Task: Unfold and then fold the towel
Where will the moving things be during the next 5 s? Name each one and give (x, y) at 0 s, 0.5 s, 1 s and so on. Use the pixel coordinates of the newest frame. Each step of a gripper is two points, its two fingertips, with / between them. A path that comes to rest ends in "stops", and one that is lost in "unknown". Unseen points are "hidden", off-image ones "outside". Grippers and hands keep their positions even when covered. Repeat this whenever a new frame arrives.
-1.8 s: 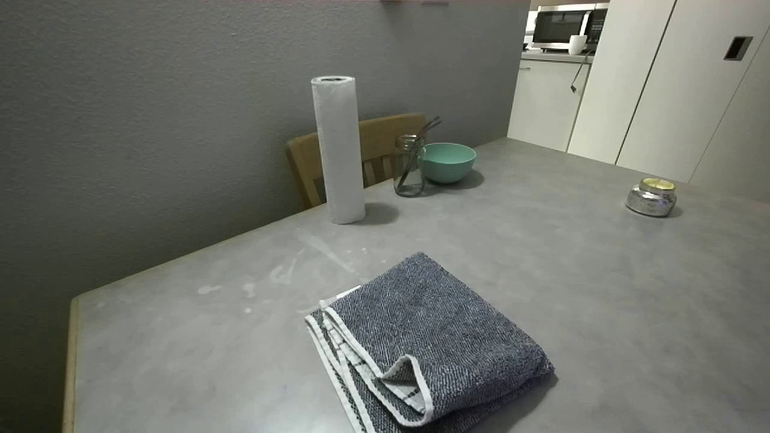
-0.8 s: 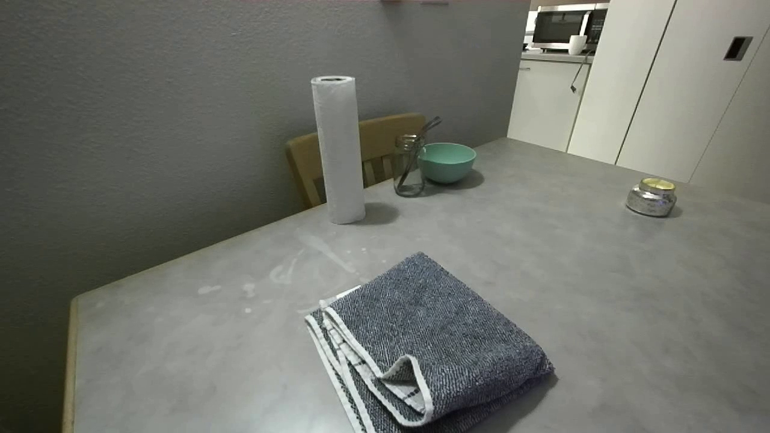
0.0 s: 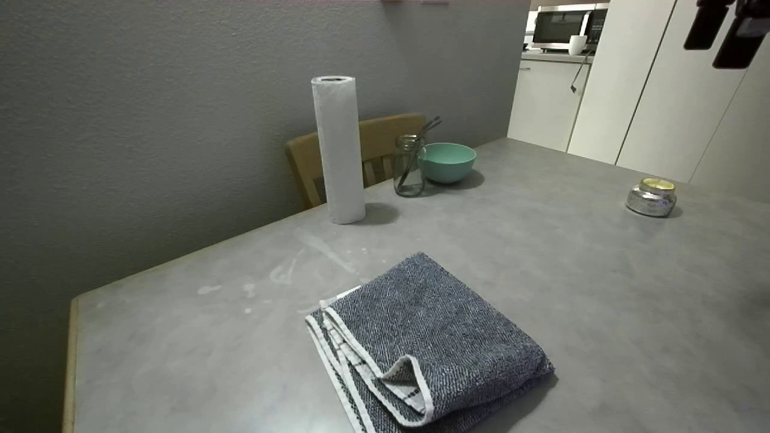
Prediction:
gripper: (693, 46)/(725, 63) (635, 66)/(657, 85) (553, 109)/(569, 129) (532, 110)/(548, 130) (475, 134)/(490, 151) (465, 140)/(480, 157) (407, 173)/(417, 194) (400, 174)/(409, 194) (404, 211)/(398, 242) (401, 281)/(354, 335) (400, 297)/(352, 355)

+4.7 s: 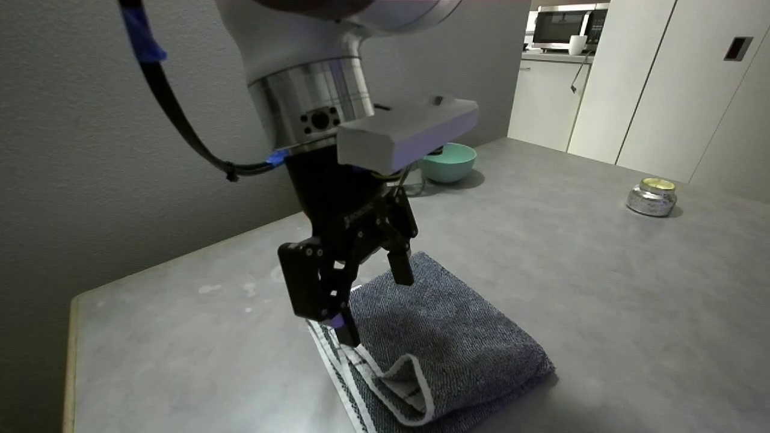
gripper: (401, 284)/(353, 338) (404, 308)/(356, 371) (423, 342)/(367, 409) (466, 378)/outside (495, 377)/outside (481, 347)/(431, 411) (462, 344)/(410, 408) (455, 353)/(405, 420) (454, 353)/(413, 419) (447, 356)/(412, 414) (438, 374)/(423, 398)

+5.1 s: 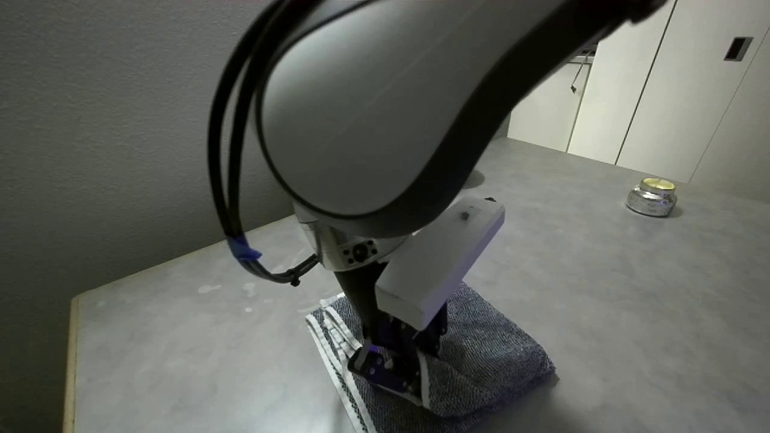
blue striped towel: (426, 348) (419, 355) (452, 357) (485, 355) (506, 342) (531, 327) (551, 319) (556, 319) (582, 313) (601, 298) (610, 286)
gripper: (436, 375)/(424, 394) (413, 352)/(411, 356) (454, 348)/(453, 353) (538, 322)/(537, 325) (554, 284)/(551, 286) (595, 261)/(591, 263) (616, 247)/(613, 250) (620, 244)/(616, 246) (669, 225)/(665, 226) (677, 221)/(672, 221) (676, 203)/(671, 203)

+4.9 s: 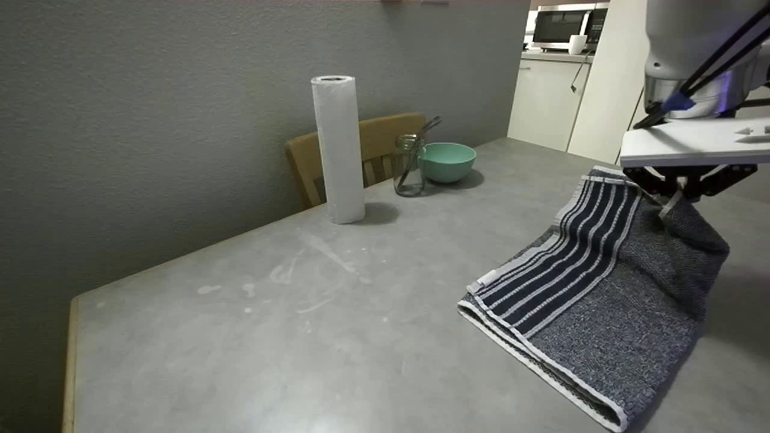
blue striped towel: (609, 292) (613, 272) (609, 286) stops
gripper: (677, 211)/(672, 211) (668, 184)/(661, 184) (674, 181)/(649, 180) (674, 181)/(649, 180) (678, 181)/(643, 180) (638, 193)/(573, 193) (591, 218)/(530, 219) (574, 224)/(514, 226) (535, 261)/(475, 262) (529, 260)/(469, 265) (517, 245)/(464, 266)

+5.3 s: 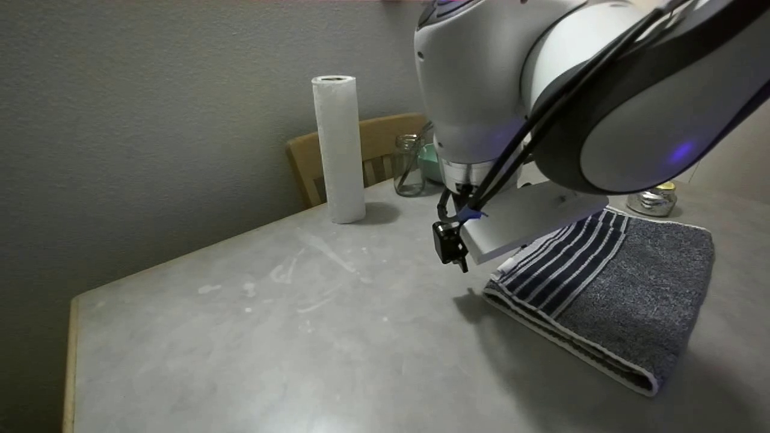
blue striped towel: (609, 287) (609, 287) (609, 287) (609, 287) (609, 287) (601, 286) (589, 282) (577, 279) (536, 279) (506, 284) (518, 276)
gripper: (515, 244)/(464, 267) (520, 266)/(469, 292) (541, 278)/(500, 310) (542, 273)/(506, 308) (532, 286)/(502, 308) (519, 299)/(511, 304) (516, 297)/(513, 299) (481, 280)/(478, 282) (430, 275)/(428, 278) (400, 283)/(398, 286) (439, 247)/(437, 249)

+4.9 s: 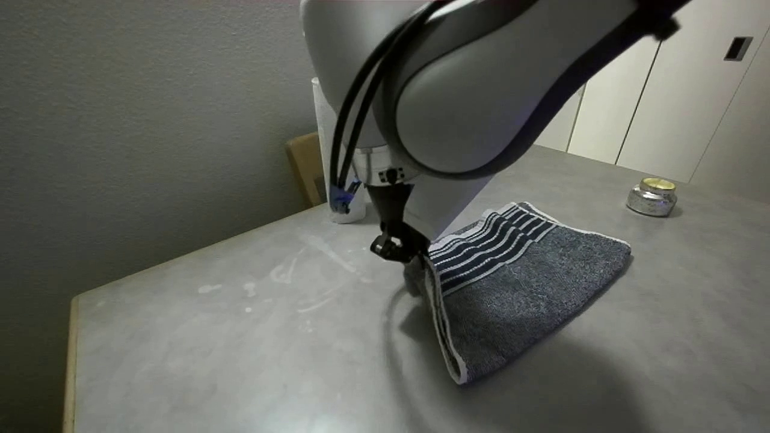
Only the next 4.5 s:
blue striped towel: (511, 280) (535, 265) (558, 251) (574, 246) (574, 250) (570, 252) (565, 252) (561, 253) stops
gripper: (421, 262)/(419, 265) (502, 201)/(500, 204) (560, 184)/(558, 186) (589, 194)/(586, 196) (586, 197)/(583, 199) (567, 204)/(564, 206) (570, 206)/(557, 211) (580, 207)/(543, 223) (572, 203)/(526, 229) (546, 207)/(499, 233)

